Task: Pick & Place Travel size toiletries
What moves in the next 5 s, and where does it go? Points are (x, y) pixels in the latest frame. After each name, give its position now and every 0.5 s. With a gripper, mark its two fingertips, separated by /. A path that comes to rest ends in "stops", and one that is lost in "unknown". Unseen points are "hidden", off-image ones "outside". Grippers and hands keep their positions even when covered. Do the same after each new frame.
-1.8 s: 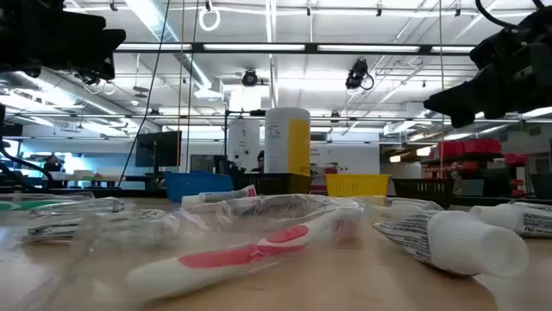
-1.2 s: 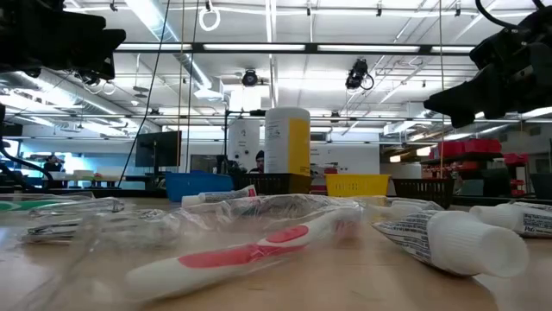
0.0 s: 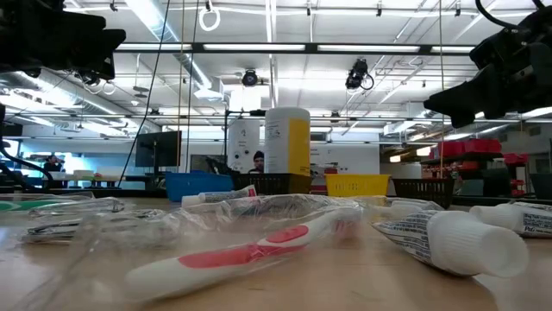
robot's left gripper: (125, 35)/(105, 23) (125, 35)/(105, 23) (125, 35)/(105, 24) (125, 35)/(105, 23) (125, 35)/(106, 24) (125, 35)/(105, 23) (125, 35)/(105, 24) (125, 35)/(105, 23) (135, 44)/(121, 36) (140, 36)/(132, 27) (145, 51)/(143, 43)
robot's right gripper: (431, 101)/(426, 105) (431, 101)/(426, 105) (431, 101)/(426, 105) (431, 101)/(426, 105) (431, 101)/(426, 105) (431, 101)/(426, 105) (431, 101)/(425, 105) (431, 101)/(425, 105) (430, 84)/(424, 90) (426, 35)/(424, 42) (418, 86)/(420, 90)

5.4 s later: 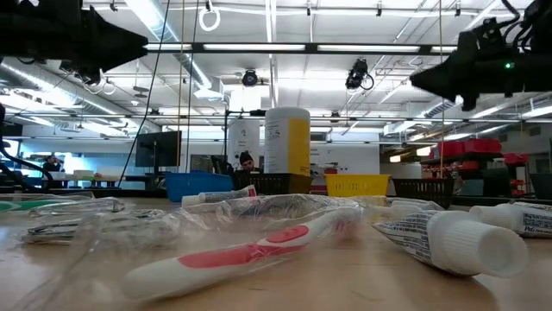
wrapped green and white toothbrush: (21, 205) (21, 205) (21, 205) (21, 205) (21, 205) (21, 205) (20, 205) (20, 205) (19, 206) (81, 174) (176, 142)
robot's left gripper: (148, 50)/(149, 41) (156, 39)/(158, 31) (158, 47)/(162, 41) (165, 54)/(168, 47) (179, 83)/(181, 73) (135, 117)/(137, 105) (13, 169)/(14, 165) outside (26, 206)/(25, 206) (104, 169)/(104, 169) (193, 131)/(193, 132)
robot's right gripper: (409, 75)/(411, 80) (408, 55)/(410, 59) (380, 35)/(381, 43) (335, 78)/(339, 84) (332, 87)/(338, 92) (332, 91)/(338, 96) (332, 95)/(338, 102) stops

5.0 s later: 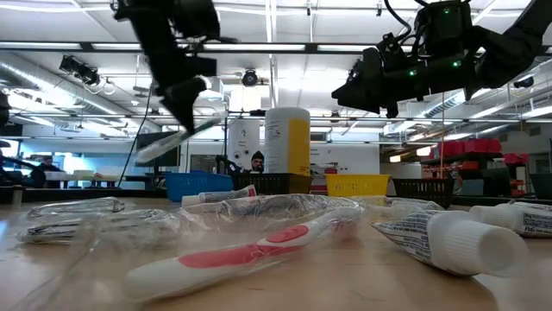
wrapped green and white toothbrush: (176, 142) (216, 137) (212, 168) (209, 178) stops
slim toiletry in clear wrapper: (75, 208) (75, 208) (75, 208) (75, 208) (75, 208) (75, 208) (75, 208) (75, 208) (73, 208) (83, 205) (150, 180)
robot's left gripper: (193, 131)/(193, 132) (221, 133)/(223, 133) (210, 171)/(212, 173) (206, 173)/(212, 175) (217, 166)/(224, 168) (215, 128)/(222, 127) (166, 137)/(171, 134) (107, 176)/(110, 172) (98, 204)/(99, 202) (103, 205)/(101, 205) (174, 175)/(176, 176)
robot's right gripper: (332, 96)/(338, 102) (332, 96)/(338, 102) (332, 97)/(338, 103) (332, 97)/(338, 104) (331, 95)/(337, 102) (331, 94)/(337, 102) (333, 108)/(338, 114) (340, 130)/(344, 136) stops

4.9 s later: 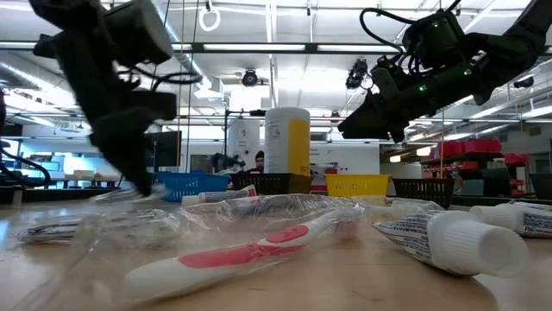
slim toiletry in clear wrapper: (128, 195) (241, 117) (247, 144) hidden hidden hidden hidden hidden hidden hidden hidden
black plastic basket: (272, 186) (272, 186) (267, 185) (260, 186) stops
robot's left gripper: (149, 191)/(150, 191) (250, 111)/(253, 109) (261, 155)/(264, 154) (265, 175)/(269, 174) (261, 161)/(266, 161) (240, 126)/(246, 124) (239, 127)/(246, 124) (200, 173)/(202, 170) (191, 178)/(192, 175) (191, 176)/(193, 173) (194, 210)/(196, 212)
robot's right gripper: (339, 129)/(343, 136) (339, 129)/(343, 136) (339, 128)/(344, 134) (338, 127)/(343, 134) (336, 115)/(338, 124) (320, 98)/(319, 108) (331, 123)/(326, 132) (331, 147)/(328, 154) (329, 146)/(326, 153) (327, 143)/(324, 151) (318, 134)/(317, 141)

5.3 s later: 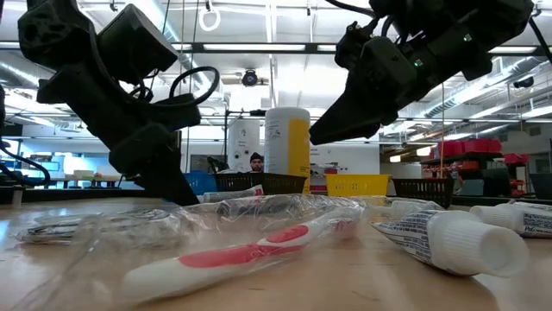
white and red toothpaste tube: (226, 197) (273, 147) (282, 135) (281, 133) (310, 129) (344, 138) (363, 164) (366, 177) hidden hidden hidden
robot's left gripper: (198, 208)/(198, 209) (244, 160)/(245, 160) (255, 148)/(255, 149) (254, 148)/(255, 149) (254, 149)/(257, 149) (253, 153)/(258, 152) stops
robot's right gripper: (314, 133)/(314, 140) (306, 130)/(308, 139) (300, 122)/(302, 131) (302, 126)/(302, 127) (313, 132)/(313, 132) (365, 107)/(365, 107) (372, 160)/(373, 160) (375, 167)/(379, 167) (372, 143)/(370, 149) outside outside

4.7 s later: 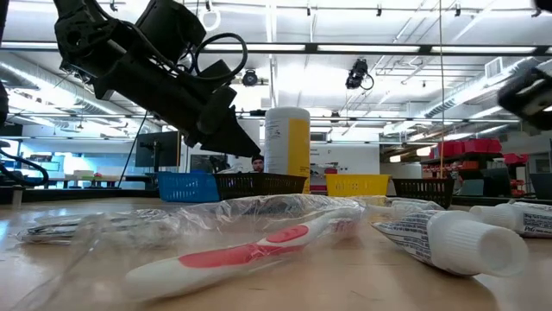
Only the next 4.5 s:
small dark toiletry item: hidden hidden hidden hidden hidden (436, 135) (427, 155) (430, 168) hidden hidden
robot's left gripper: (252, 154)/(259, 153) (252, 155)/(259, 153) (252, 155)/(259, 152) (253, 155)/(260, 152) (255, 155)/(260, 153) (264, 140)/(269, 137) stops
robot's right gripper: outside outside outside outside (440, 82)/(437, 82) (430, 120)/(434, 120) (420, 158)/(424, 158) (426, 169)/(432, 169) (402, 162)/(409, 164) (364, 128)/(365, 131)

